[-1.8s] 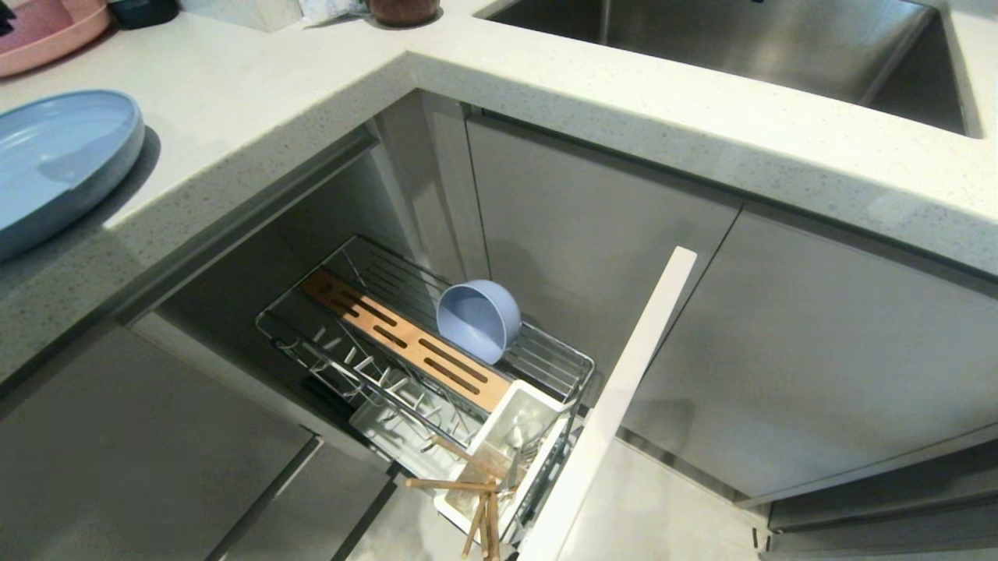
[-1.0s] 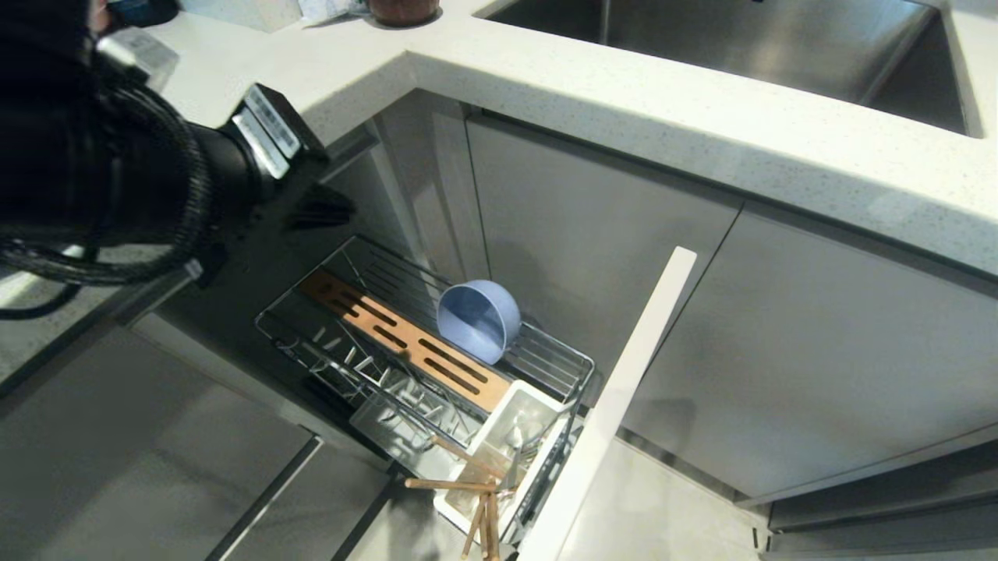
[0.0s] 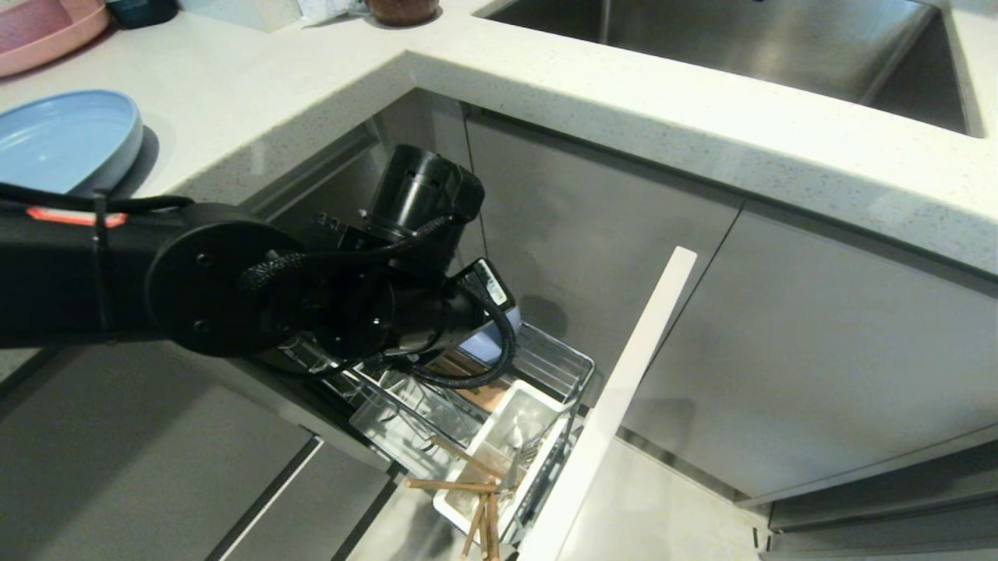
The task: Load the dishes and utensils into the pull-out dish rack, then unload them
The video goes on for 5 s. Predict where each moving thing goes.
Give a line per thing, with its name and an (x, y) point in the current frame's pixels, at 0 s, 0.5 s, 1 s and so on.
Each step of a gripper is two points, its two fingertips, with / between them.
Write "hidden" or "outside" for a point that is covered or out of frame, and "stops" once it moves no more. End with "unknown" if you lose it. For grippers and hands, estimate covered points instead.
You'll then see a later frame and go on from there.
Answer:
blue bowl: (477, 321) (477, 321) (477, 321) (477, 321) (477, 321) (474, 317) (464, 303) (437, 268) (366, 192) (181, 70) hidden
robot's left gripper: (464, 330)/(514, 299) (480, 326)/(539, 289) (486, 326)/(549, 291) (484, 327)/(548, 291) (496, 318)/(530, 300) (512, 306)/(513, 305) (503, 286)/(504, 286) (482, 242)/(483, 241) (441, 151)/(442, 150) outside outside

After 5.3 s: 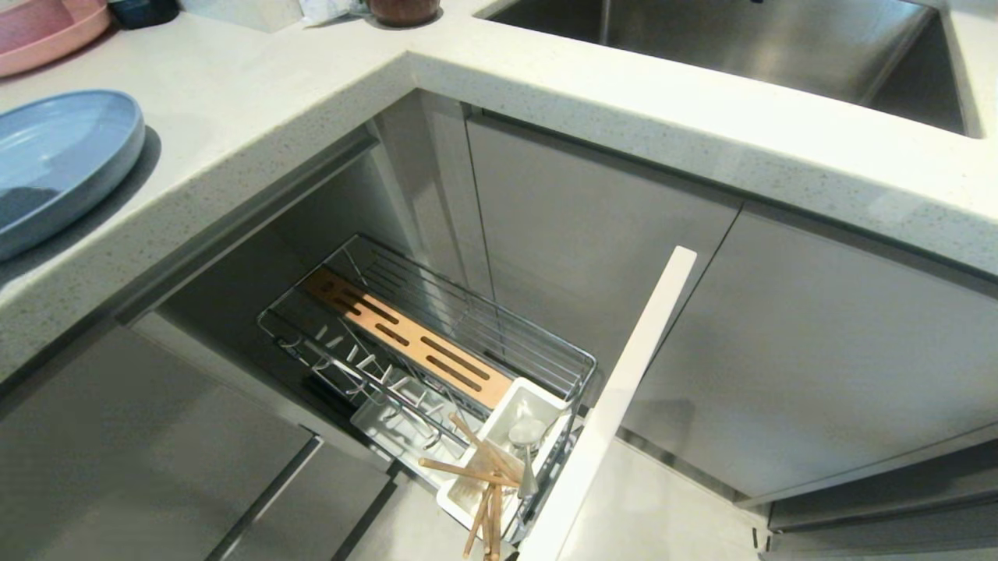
robot's left gripper: outside outside outside outside outside (2, 130)/(29, 119) outside/(62, 100) outside outside outside (296, 153)/(297, 151)

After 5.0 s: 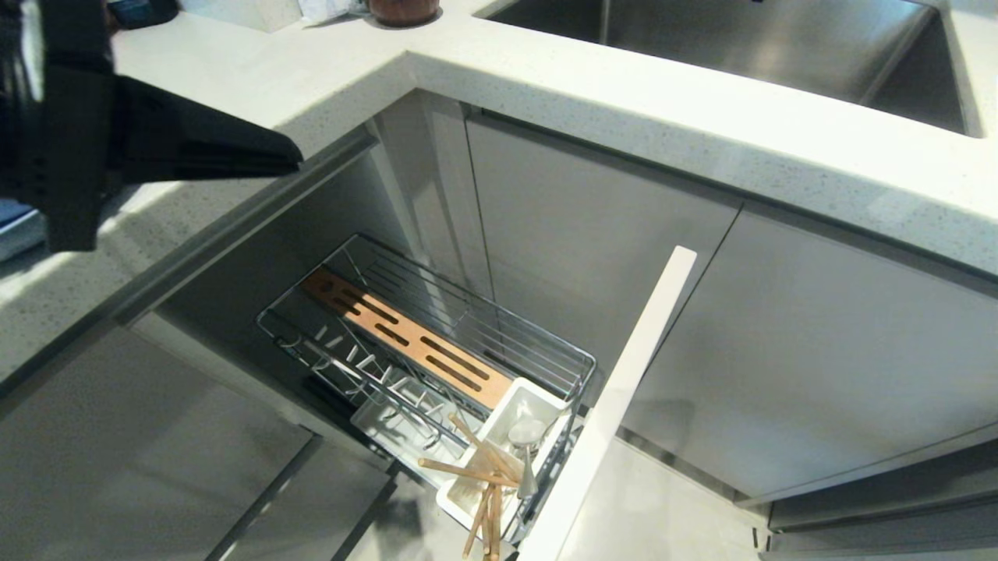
robot's left gripper: (296, 153)/(297, 151) (405, 288)/(407, 287) (418, 378)/(457, 372) (413, 418)/(493, 413) (390, 446)/(478, 458) (403, 438)/(489, 460) (420, 442)/(502, 466) (424, 438)/(507, 460) (418, 435)/(501, 458) (411, 451)/(489, 486) (421, 447)/(496, 483)

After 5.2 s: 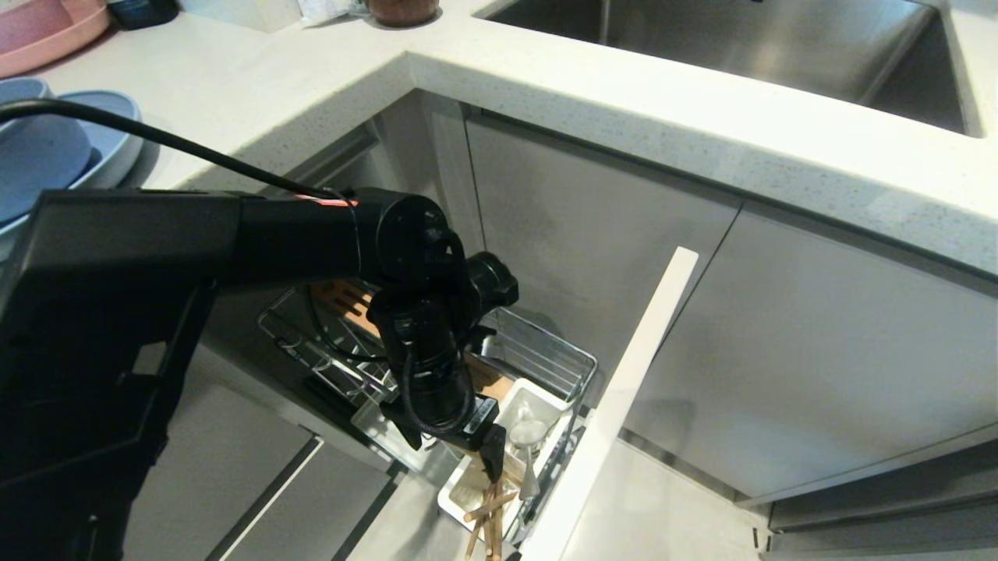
wooden chopstick: (477, 461) (476, 462) (466, 474) (466, 474) (466, 474) (465, 474) (463, 474) (456, 472) (428, 469) (354, 417) (233, 271)
robot's left gripper: (424, 445)/(498, 480) (424, 442)/(500, 476) (407, 436)/(487, 472) (403, 453)/(474, 500) (417, 454)/(487, 499) (433, 465)/(471, 489) (454, 480)/(455, 481) (452, 483)/(453, 484) (420, 481)/(422, 482) (361, 479)/(362, 480) (252, 462)/(253, 464)

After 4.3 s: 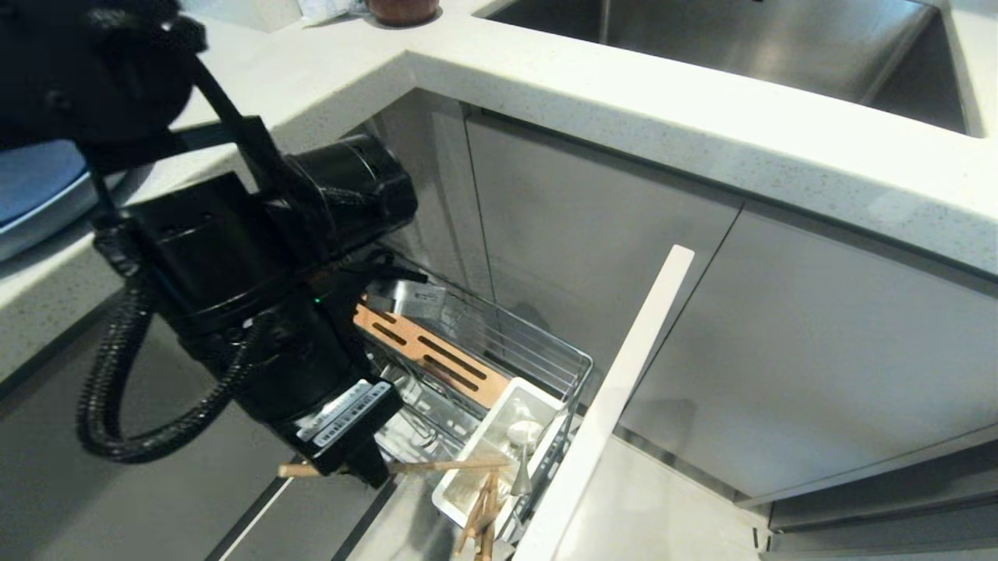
wooden chopstick: (395, 466) (273, 319) (152, 173) (39, 36) hidden hidden hidden hidden hidden hidden hidden
robot's left gripper: (379, 482)/(380, 483) (304, 468)/(306, 469) (84, 433)/(84, 436) outside outside outside outside outside outside outside outside

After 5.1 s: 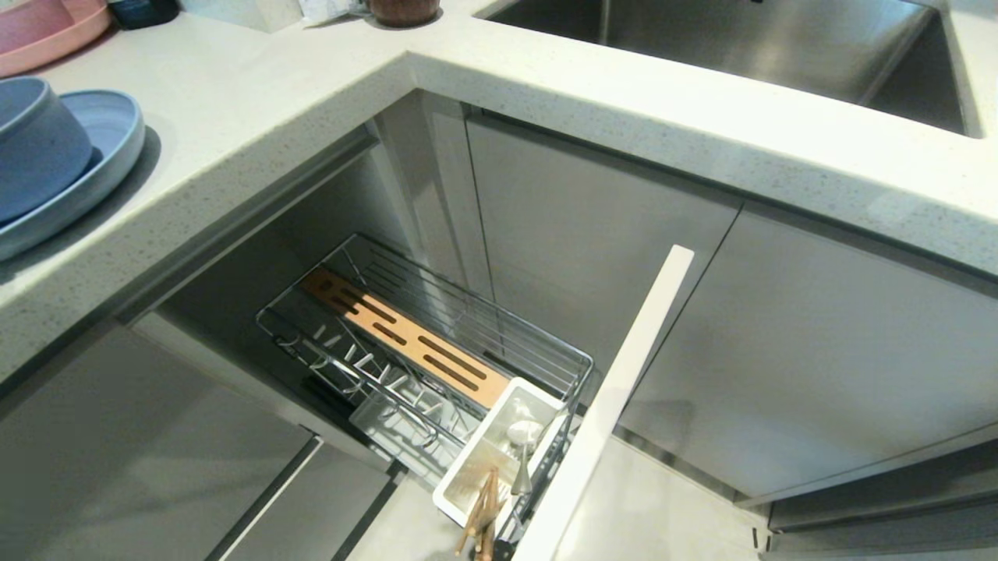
blue bowl: (12, 151) (22, 142) (31, 134) stops
robot's left gripper: outside outside outside outside outside outside (53, 12)/(53, 9) (322, 205)/(324, 204) (465, 328)/(467, 328) (508, 374)/(567, 381) (516, 389)/(597, 399)

